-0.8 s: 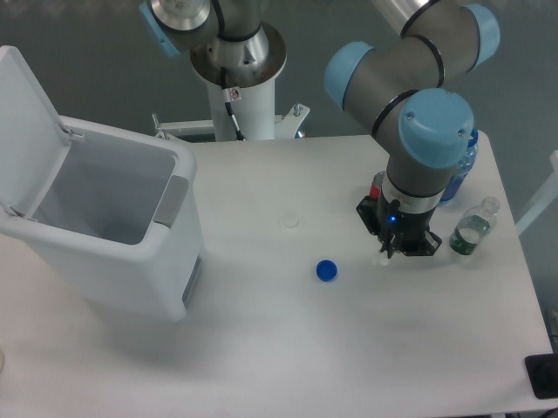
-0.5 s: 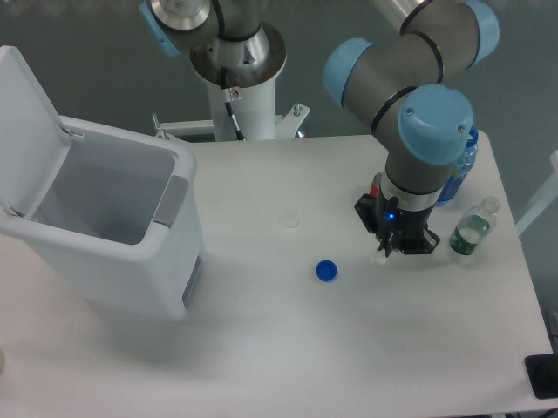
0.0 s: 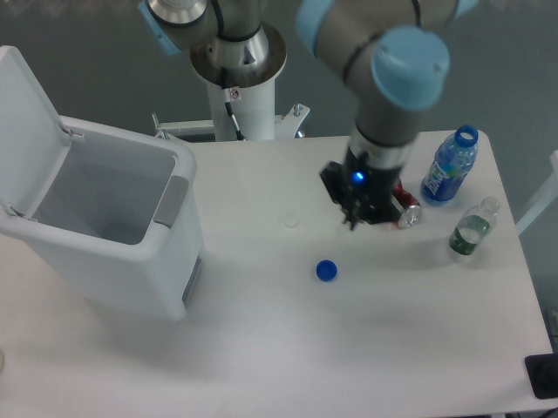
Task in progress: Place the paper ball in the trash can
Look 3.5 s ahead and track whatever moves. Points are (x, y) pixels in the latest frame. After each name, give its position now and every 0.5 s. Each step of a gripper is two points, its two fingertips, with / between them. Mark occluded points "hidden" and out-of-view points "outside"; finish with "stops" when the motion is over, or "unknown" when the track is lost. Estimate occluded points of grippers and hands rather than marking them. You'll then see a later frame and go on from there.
white crumpled paper ball: (345, 230) (263, 196) (175, 177) (116, 178) hidden hidden hidden hidden
gripper: (355, 224)/(355, 224) (268, 185)/(268, 185) (186, 167)/(186, 167) (126, 174)/(117, 164) (121, 190)/(86, 148) (192, 195)/(148, 160) (331, 201)/(273, 179) (419, 230)/(364, 213)

